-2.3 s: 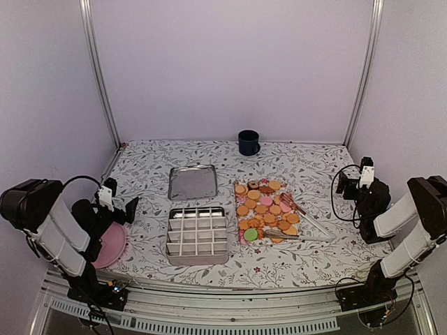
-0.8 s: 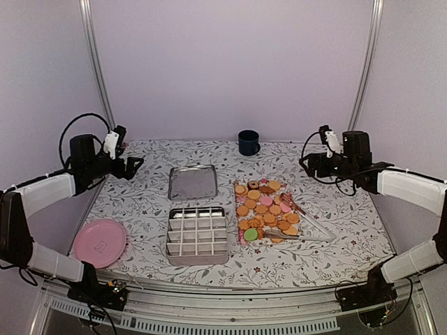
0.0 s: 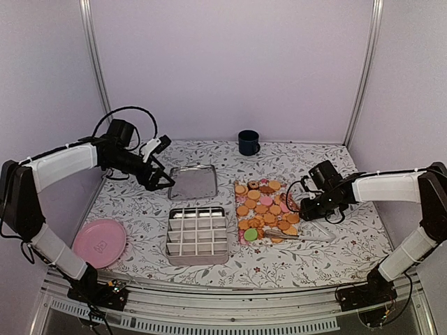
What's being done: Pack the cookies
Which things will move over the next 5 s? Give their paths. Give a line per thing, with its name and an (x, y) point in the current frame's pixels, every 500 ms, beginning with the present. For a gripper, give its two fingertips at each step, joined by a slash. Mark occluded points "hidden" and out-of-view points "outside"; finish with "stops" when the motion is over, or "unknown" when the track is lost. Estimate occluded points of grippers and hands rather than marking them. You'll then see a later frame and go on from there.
white-handled metal tongs: (300, 225) (293, 224) (287, 218) (267, 202) (240, 198) (227, 200) (225, 200) (223, 170) (222, 139) (224, 130) (230, 132)
robot's left gripper: (164, 170)/(174, 184) (167, 172)/(176, 187) (171, 175)/(178, 192) (189, 177)/(190, 198) (190, 195)/(187, 211) (192, 204)/(190, 212) (195, 212)/(194, 215) (196, 205)/(196, 205) (184, 154)/(184, 155) (193, 155)/(193, 155) (196, 160)/(196, 160)
robot's right gripper: (301, 214)/(310, 213) (301, 218)/(304, 217) (301, 215)/(302, 215) (277, 189)/(278, 189) (242, 187)/(243, 187) (230, 187)/(230, 186) (229, 188)/(229, 187) (221, 177)/(239, 160) (270, 126)/(281, 115) (256, 131)/(261, 121) (252, 116)/(255, 106)

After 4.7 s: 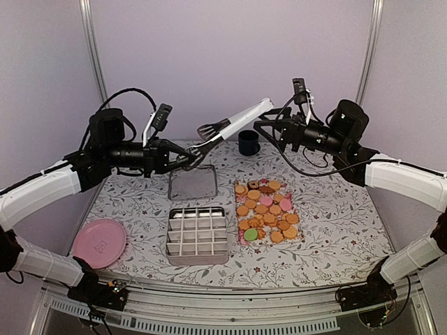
white-handled metal tongs: (226, 131) (232, 133) (230, 132) (229, 131) (232, 134) (255, 153) (269, 169) (275, 183) (275, 191) (272, 185) (266, 179)
robot's left gripper: (195, 157)/(195, 157) (199, 159)/(199, 159) (200, 156)/(200, 156) (200, 154)/(200, 154) (195, 146)/(195, 154) (172, 153)/(179, 163) (151, 180)/(161, 190) (147, 186)/(158, 197) (145, 183)/(156, 196) (145, 184)/(156, 197) (140, 188)/(152, 201)
robot's right gripper: (255, 125)/(259, 114) (248, 120)/(251, 111) (245, 124)/(245, 119) (241, 120)/(239, 116) (240, 126)/(240, 125) (262, 139)/(268, 137) (274, 157)/(283, 154) (270, 183)/(279, 178) (272, 184)/(280, 180) (272, 174)/(280, 170) (265, 172)/(273, 167)

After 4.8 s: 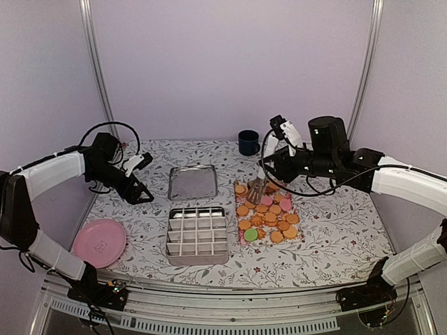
white-handled metal tongs: (263, 172) (273, 193) (273, 193) (274, 193) (247, 179) (208, 175) (179, 189) (185, 186) (203, 173) (224, 173) (249, 187)
orange swirl cookie: (270, 217) (269, 217) (269, 217) (269, 218) (241, 204) (203, 199) (178, 213) stops
robot's right gripper: (261, 162)/(269, 157) (269, 185)/(277, 180) (269, 185)/(278, 179) (271, 187)/(278, 183) (266, 166)/(274, 162) (191, 169)/(198, 163) (175, 181)/(181, 175) (172, 185)/(180, 177) (177, 170)/(183, 163) (247, 170)/(255, 164) (260, 180)/(268, 175)

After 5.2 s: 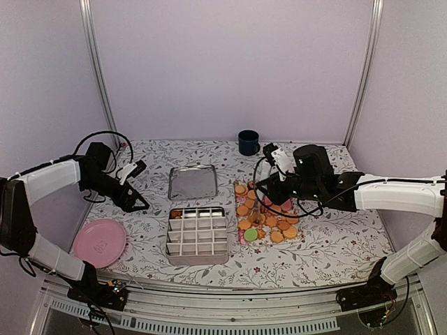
robot's right gripper: (258, 184)/(266, 179) (258, 188)/(266, 184) (259, 179)/(266, 175) (259, 181)/(267, 177) (257, 186)/(265, 181) (256, 185)/(263, 181) (256, 185)/(263, 180) (258, 182)/(265, 178) (256, 182)/(264, 177) (256, 188)/(265, 183) (260, 190)/(263, 188)

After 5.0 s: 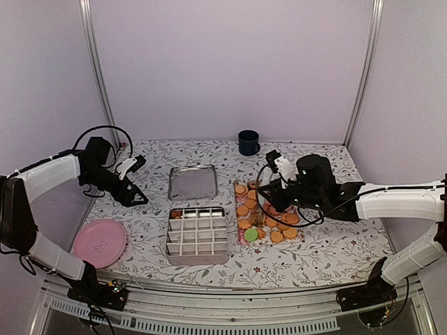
white-handled metal tongs: (261, 197) (262, 192) (231, 177) (203, 179) (192, 188) (191, 184) (189, 175) (187, 181) (188, 181) (199, 182) (251, 186)
orange swirl cookie: (256, 221) (258, 216) (226, 201) (201, 202) (192, 212) (190, 214) (189, 214) stops
robot's right gripper: (259, 190)/(264, 187) (261, 183)/(264, 181) (242, 165)/(246, 162) (192, 171)/(195, 168) (188, 179)/(192, 175) (187, 180)/(193, 174) (184, 167)/(190, 162) (182, 174)/(187, 170) (184, 173)/(188, 169) (195, 171)/(199, 168) (258, 170)/(262, 168)

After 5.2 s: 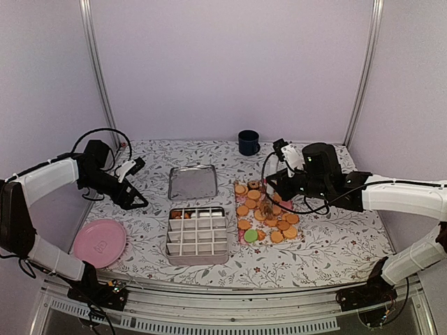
white-handled metal tongs: (269, 188) (273, 193) (274, 190) (275, 187) (233, 175) (207, 183) (204, 185) (203, 186) (199, 185) (196, 185) (193, 184)
round orange cookie: (271, 221) (270, 221) (271, 217) (271, 213) (227, 200) (204, 208) (201, 210) (198, 212) stops
robot's right gripper: (267, 179)/(273, 176) (270, 183)/(279, 179) (273, 182)/(280, 179) (273, 175)/(279, 172) (229, 155)/(236, 151) (199, 167)/(205, 162) (196, 169)/(202, 165) (195, 170)/(202, 165) (200, 162)/(208, 157) (203, 156)/(211, 151) (182, 167)/(189, 162)

